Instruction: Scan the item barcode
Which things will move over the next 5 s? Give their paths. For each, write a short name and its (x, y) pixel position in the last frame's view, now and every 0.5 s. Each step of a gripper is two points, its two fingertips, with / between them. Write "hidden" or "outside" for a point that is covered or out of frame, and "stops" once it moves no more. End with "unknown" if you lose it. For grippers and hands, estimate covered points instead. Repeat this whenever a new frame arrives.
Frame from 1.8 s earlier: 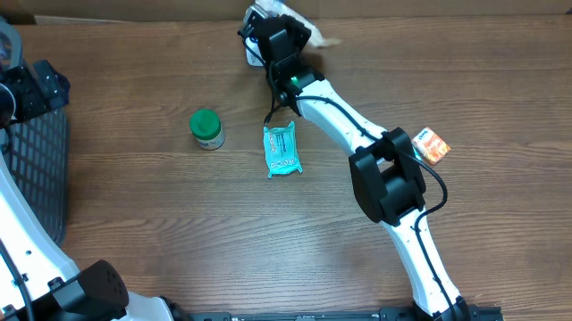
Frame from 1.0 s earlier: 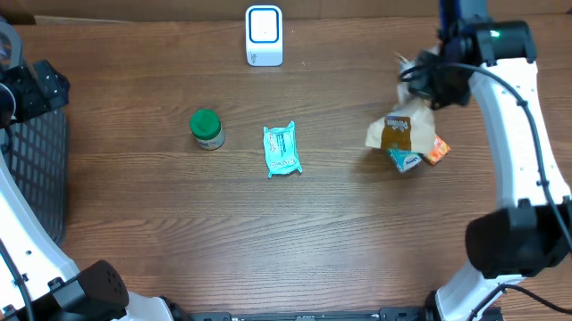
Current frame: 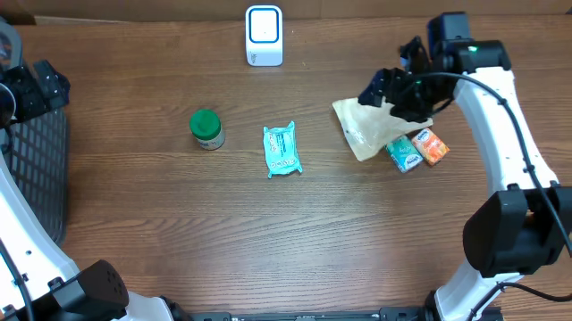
teal wipes packet: (282, 150) (282, 150) (278, 149) (278, 146) (276, 135) (275, 134) (282, 143) (287, 149) (292, 149) stops
robot's right gripper: (358, 101)/(385, 111) (296, 135)/(313, 139) (285, 160)/(290, 161) (288, 160)/(294, 162) (283, 141)/(296, 147) (292, 152)/(292, 152) (294, 142)/(309, 142) (293, 151)/(301, 151) (308, 147)/(308, 147) (311, 141)/(320, 138) (282, 162)/(298, 153)

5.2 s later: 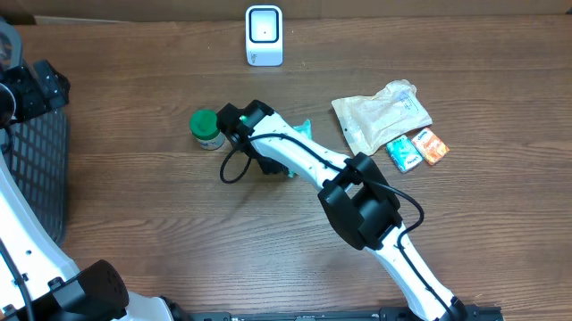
teal wipes packet: (296, 149) (286, 153) (231, 200) (231, 200) (231, 201) (231, 202) (234, 200) (237, 199) (273, 140) stops
robot's left gripper: (6, 110)/(61, 86) (6, 110)/(61, 86) (6, 110)/(61, 86) (6, 110)/(61, 86) (25, 103)/(74, 80) (188, 143)/(209, 149) (213, 168)/(231, 185) (231, 185)/(231, 185) (256, 134)/(256, 134) (252, 126)/(255, 124) (231, 108)/(250, 107)
robot's right gripper: (292, 163)/(302, 156) (279, 162)/(279, 162) (262, 159)/(262, 159) (264, 170)/(278, 170) (321, 111)/(344, 113) (350, 96)/(378, 102) (349, 94)/(378, 100) (348, 93)/(378, 98) (342, 95)/(374, 104) (327, 114)/(351, 125) (328, 114)/(353, 124)

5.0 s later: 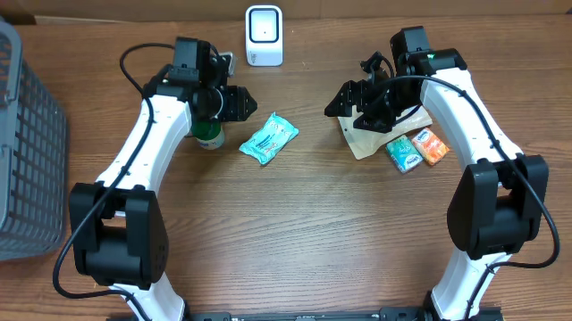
teal wipes packet: (269, 138) (269, 139) (272, 144) (278, 154) (272, 152) (268, 147) (259, 137) (255, 137) (253, 143) (255, 158) (271, 156)
green-lidded jar: (206, 129) (200, 132) (200, 132) (200, 132) (198, 132) stops
robot's left gripper: (231, 108)/(250, 107) (238, 126)/(260, 130) (251, 145)/(263, 148) (259, 149)/(259, 149) (239, 138)/(263, 142) (253, 159)/(263, 159) (248, 143)/(248, 143) (259, 144)/(259, 144) (237, 145)/(258, 155) (234, 158)/(250, 168) (261, 165)/(262, 165)

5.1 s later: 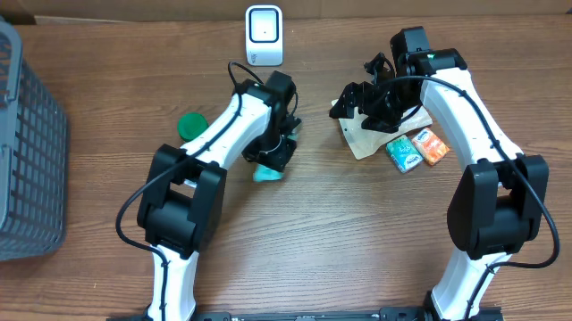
teal wipes packet: (274, 156) (281, 166) (288, 176) (290, 180) (275, 169) (262, 152) (275, 133) (277, 126) (281, 122) (289, 115) (296, 108)
robot's left gripper: (279, 167)/(279, 167) (284, 164)/(284, 164) (257, 169)/(267, 165) (263, 179)/(281, 184) (272, 179)/(272, 179) (243, 151)/(243, 151) (254, 137)/(254, 137) (261, 134)/(261, 134) (226, 137)/(254, 132) (235, 127)/(258, 117) (237, 107)/(273, 116)
robot's right gripper: (333, 116)/(361, 125) (333, 116)/(361, 125) (333, 115)/(361, 123) (333, 115)/(362, 124) (334, 115)/(362, 124) (334, 116)/(362, 124) (301, 118)/(326, 124) (286, 123)/(288, 123) (290, 121)/(291, 121) (291, 118)/(291, 118) (305, 108)/(305, 108)

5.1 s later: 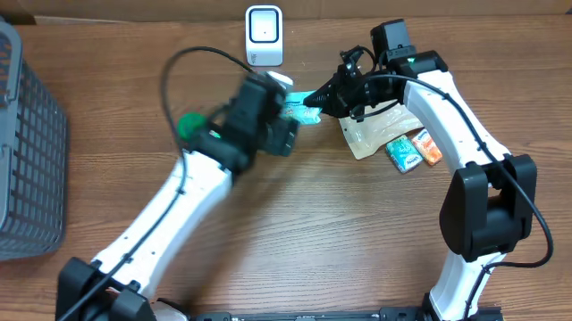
teal wipes packet: (298, 107) (300, 106) (302, 106) (304, 116) (302, 137) (291, 156) (289, 158) (302, 155) (315, 152) (318, 152) (314, 149)
robot's left gripper: (249, 111)/(286, 125) (243, 113)/(281, 126) (273, 117)/(285, 123) (277, 125)/(277, 125) (290, 164)/(290, 164) (268, 196)/(297, 181) (223, 122)/(262, 112) (128, 110)/(169, 91) (121, 115)/(164, 96) (121, 115)/(164, 97) (107, 119)/(152, 100)
robot's right gripper: (308, 105)/(308, 106) (310, 104)/(310, 104) (310, 105)/(310, 105) (311, 104)/(315, 109) (331, 115)/(341, 120) (339, 115)/(355, 121) (295, 121)/(312, 126) (244, 164)/(263, 167) (303, 157)/(325, 161) (331, 143)/(355, 148) (324, 153)/(338, 156)

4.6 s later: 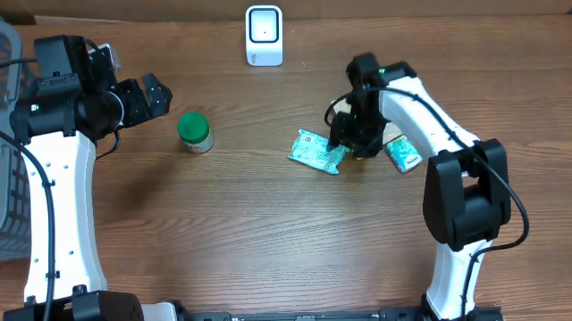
teal wipes packet: (318, 152) (313, 148) (308, 128) hidden hidden (292, 3) (280, 10) (274, 12) (294, 12) (356, 57) (390, 99)
robot's left gripper: (121, 116)/(164, 97) (96, 120)/(143, 99) (46, 130)/(91, 102) stops
robot's right gripper: (330, 150)/(352, 156) (325, 153)/(333, 155) (322, 123)/(322, 123) outside outside (291, 4)/(291, 3) (287, 12)/(287, 12) (274, 10)/(274, 10) outside (380, 74)/(381, 74) (403, 99)/(409, 102)

